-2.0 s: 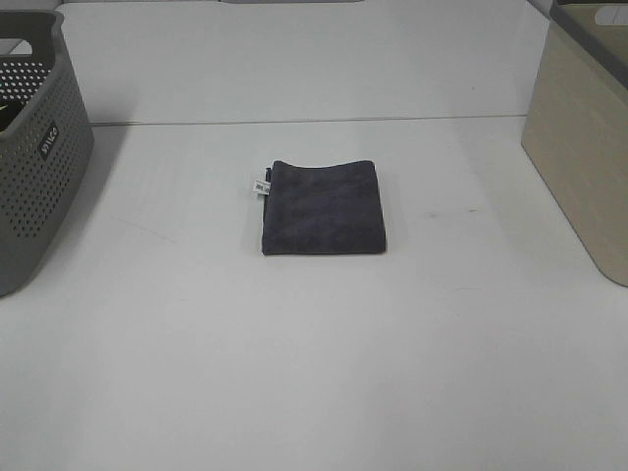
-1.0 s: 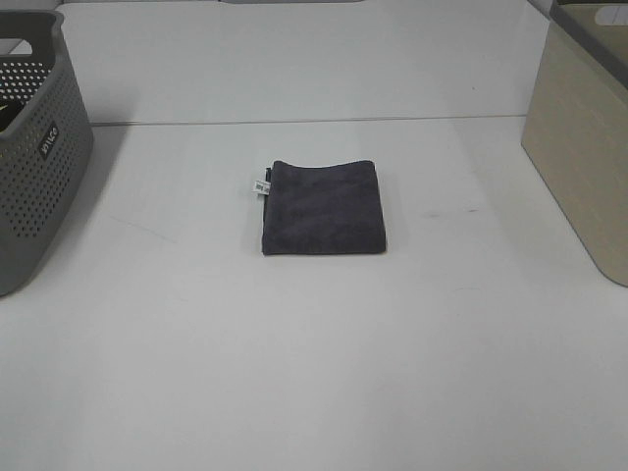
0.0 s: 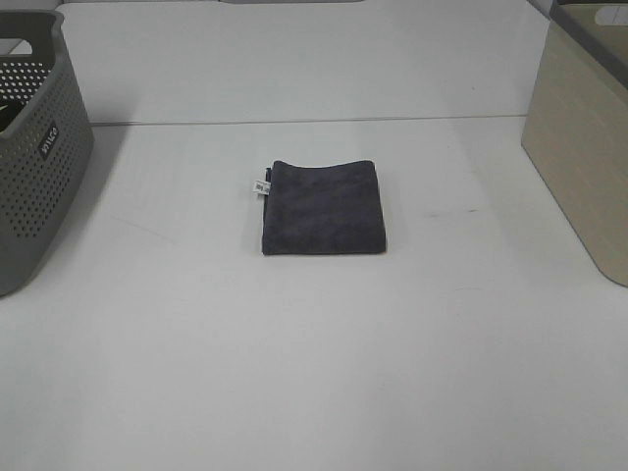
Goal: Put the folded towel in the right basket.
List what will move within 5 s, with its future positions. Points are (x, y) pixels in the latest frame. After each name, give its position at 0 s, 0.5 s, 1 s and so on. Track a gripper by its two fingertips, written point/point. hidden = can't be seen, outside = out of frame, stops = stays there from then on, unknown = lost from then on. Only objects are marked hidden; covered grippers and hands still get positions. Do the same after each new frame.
black robot gripper: outside outside outside outside outside outside outside (399, 64)/(477, 85) (355, 150)/(422, 180) (342, 178)/(403, 209) (335, 187)/(384, 212)

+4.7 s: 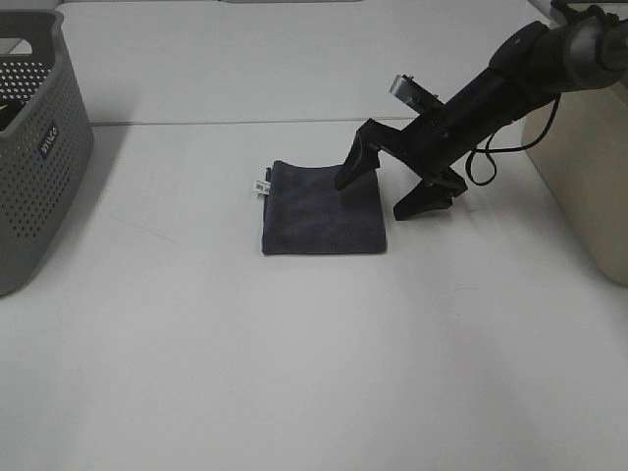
dark gray folded towel: (324, 209) (314, 207) (305, 206) (302, 199) (382, 123) (462, 47) (548, 9) (623, 34) hidden hidden hidden
black robot gripper: (338, 187)/(396, 218) (333, 186)/(374, 208) (329, 185)/(351, 198) (325, 184)/(330, 188) outside outside outside outside outside outside outside

